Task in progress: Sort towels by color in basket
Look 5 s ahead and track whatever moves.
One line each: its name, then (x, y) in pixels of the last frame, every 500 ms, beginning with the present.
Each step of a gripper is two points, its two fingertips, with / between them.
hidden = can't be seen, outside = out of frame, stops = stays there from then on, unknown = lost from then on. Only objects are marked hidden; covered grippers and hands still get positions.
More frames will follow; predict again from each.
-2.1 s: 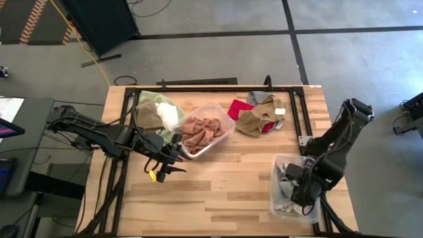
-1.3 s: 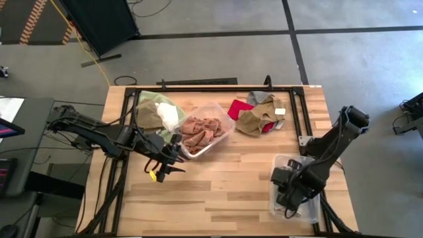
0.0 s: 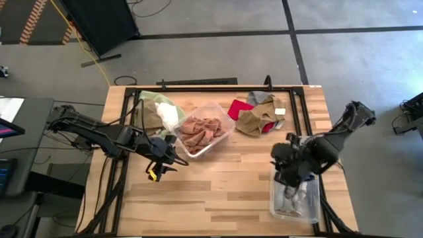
tan towel with white tag: (260, 117) (260, 117) (260, 117) (259, 117) (258, 117) (258, 116) (258, 116) (257, 121) (256, 130) (269, 155) (283, 169)
robot's left gripper: (181, 161)/(177, 170) (180, 165)/(176, 174) stops
robot's right gripper: (270, 161)/(273, 152) (258, 136)/(263, 126) (256, 124)/(263, 116) (251, 127)/(259, 121) (253, 121)/(261, 114) (254, 121)/(261, 114) (257, 119)/(257, 119) (254, 115)/(254, 115) (258, 127)/(258, 127) (280, 153)/(280, 153) (303, 174)/(303, 174)

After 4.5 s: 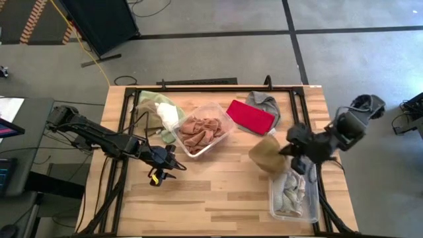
tan towel with white tag: (269, 155) (283, 169) (282, 177) (285, 183) (288, 186) (289, 187) (289, 188) (289, 190) (290, 192) (295, 193) (295, 193)
robot's left gripper: (180, 169)/(177, 178) (181, 168)/(177, 177) (182, 167)/(179, 176) (181, 167)/(178, 176) (180, 167)/(177, 176) (180, 167)/(177, 176) (180, 167)/(177, 176) (179, 167)/(176, 176) (178, 167)/(175, 176) (175, 159)/(172, 168) (160, 124)/(162, 133)
robot's right gripper: (280, 153)/(280, 153) (303, 174)/(303, 174) (301, 186)/(301, 186) (291, 189)/(291, 189) (292, 195)/(294, 192) (291, 192)/(294, 187) (279, 180)/(282, 174) (276, 186)/(279, 181) (276, 190)/(279, 185) (276, 187)/(278, 181) (267, 176)/(268, 170)

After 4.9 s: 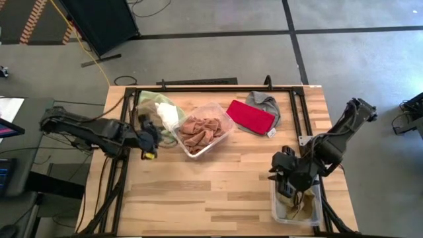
khaki brown towel: (150, 116) (150, 116) (150, 116) (150, 116) (150, 117) (149, 114) (151, 111) (165, 118) (186, 132) (206, 143) (210, 157)
robot's left gripper: (163, 129)/(164, 139) (152, 111)/(156, 119) (145, 101)/(152, 109) (142, 101)/(149, 109) (148, 109)/(152, 113) (149, 107)/(149, 107) (147, 105)/(147, 105) (162, 115)/(162, 115) (188, 135)/(188, 135) (204, 144)/(204, 144) (207, 159)/(207, 159)
robot's right gripper: (268, 179)/(269, 172) (263, 174)/(264, 167) (262, 172)/(262, 165) (261, 172)/(261, 165) (260, 171)/(261, 164) (260, 170)/(261, 163) (257, 172)/(257, 164) (246, 179)/(246, 170) (236, 178)/(236, 163) (228, 166)/(229, 152) (225, 160)/(227, 145)

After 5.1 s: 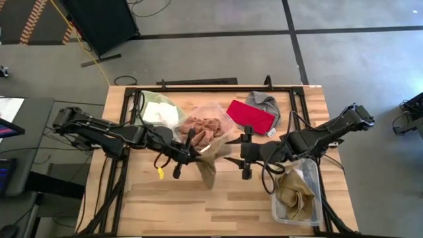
khaki brown towel: (210, 161) (211, 167) (213, 168) (226, 172) (248, 178) (276, 182) (286, 185) (288, 188) stops
robot's left gripper: (207, 160)/(207, 160) (210, 167)/(210, 167) (213, 167)/(213, 167) (215, 162)/(214, 164) (213, 157)/(209, 167) (206, 159)/(202, 169) (201, 167)/(196, 178) (199, 170)/(194, 180) (197, 170)/(192, 180) (195, 170)/(190, 180) (186, 168)/(182, 178)
robot's right gripper: (225, 159)/(226, 145) (217, 166)/(216, 152) (216, 169)/(214, 157) (216, 166)/(216, 166) (248, 173)/(248, 173) (289, 176)/(289, 175) (302, 177)/(302, 177) (289, 190)/(289, 190) (282, 193)/(282, 192) (280, 193)/(280, 193) (278, 194)/(278, 193)

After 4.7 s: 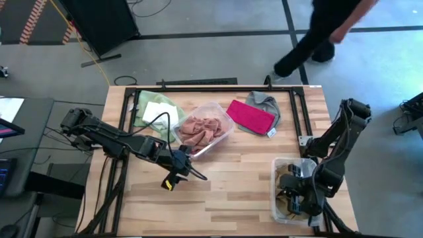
robot's left gripper: (192, 170)/(188, 180) (181, 161)/(177, 171) (175, 141)/(174, 151) (162, 124)/(165, 133) (160, 114)/(166, 122) (158, 109)/(164, 114) (161, 112)/(166, 117) (163, 116)/(164, 116) (161, 108)/(161, 108) (162, 109)/(162, 109) (152, 108)/(152, 108)
robot's right gripper: (278, 193)/(278, 192) (277, 196)/(278, 193) (278, 202)/(279, 191) (279, 201)/(278, 189) (271, 192)/(270, 179) (266, 185)/(265, 173) (264, 186)/(264, 173) (263, 186)/(263, 174) (255, 180)/(255, 167) (224, 165)/(225, 151) (203, 149)/(203, 137)

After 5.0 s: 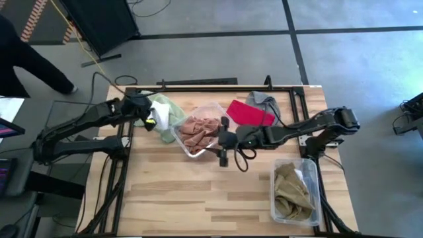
white towel: (159, 115) (161, 116) (163, 116) (164, 117) (165, 117) (166, 118) (166, 109) (181, 124) (192, 138) (192, 140) (191, 142)
robot's left gripper: (152, 108)/(152, 108) (157, 104)/(158, 105) (148, 101)/(158, 107) (152, 105)/(161, 111) (159, 111)/(161, 112) (161, 109)/(161, 109) (159, 101)/(159, 101) (175, 114)/(175, 114) (186, 137)/(186, 137) (191, 142)/(191, 142) (191, 150)/(191, 151)
robot's right gripper: (203, 149)/(203, 137) (203, 156)/(202, 143) (206, 163)/(205, 151) (207, 167)/(206, 155) (207, 166)/(206, 154) (207, 164)/(206, 152) (201, 157)/(200, 145) (195, 145)/(196, 127) (190, 137)/(193, 117) (185, 142)/(186, 123) (187, 138)/(187, 134)

